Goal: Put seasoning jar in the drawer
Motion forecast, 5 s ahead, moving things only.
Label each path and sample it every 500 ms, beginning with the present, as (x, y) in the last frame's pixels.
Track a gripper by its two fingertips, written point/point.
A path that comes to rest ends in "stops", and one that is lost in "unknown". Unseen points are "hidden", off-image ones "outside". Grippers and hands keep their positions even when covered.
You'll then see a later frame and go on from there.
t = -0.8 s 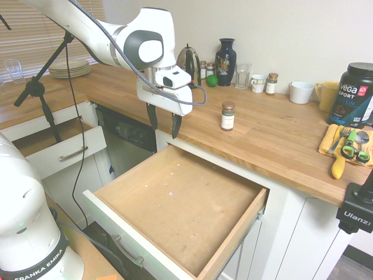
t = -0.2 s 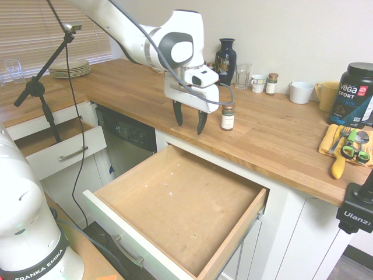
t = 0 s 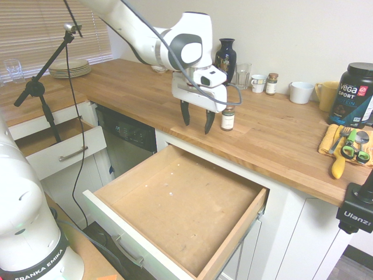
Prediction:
gripper: (210, 132)/(193, 124) (228, 130)/(210, 123) (231, 130)/(213, 123) (231, 130)/(218, 126) (226, 126)/(221, 124) (224, 124)/(224, 124) (224, 118)/(224, 118) (227, 121)/(218, 118) (232, 118)/(219, 114) (238, 118)/(221, 112) (237, 123)/(220, 117)

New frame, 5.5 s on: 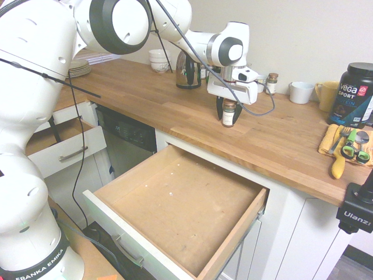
seasoning jar with white label: (228, 113) (227, 113) (227, 104) (214, 104) (196, 118) (178, 148) (176, 168) (184, 177) (190, 185) (184, 190) (179, 195)
gripper: (235, 122)/(222, 117) (232, 121)/(224, 118) (232, 112)/(225, 110) (221, 109)/(213, 106) (203, 126)/(195, 122) (185, 160)/(176, 155) (179, 191)/(170, 186) (196, 192)/(188, 187) (196, 193)/(188, 188) (190, 199)/(182, 194) (182, 205)/(175, 200)

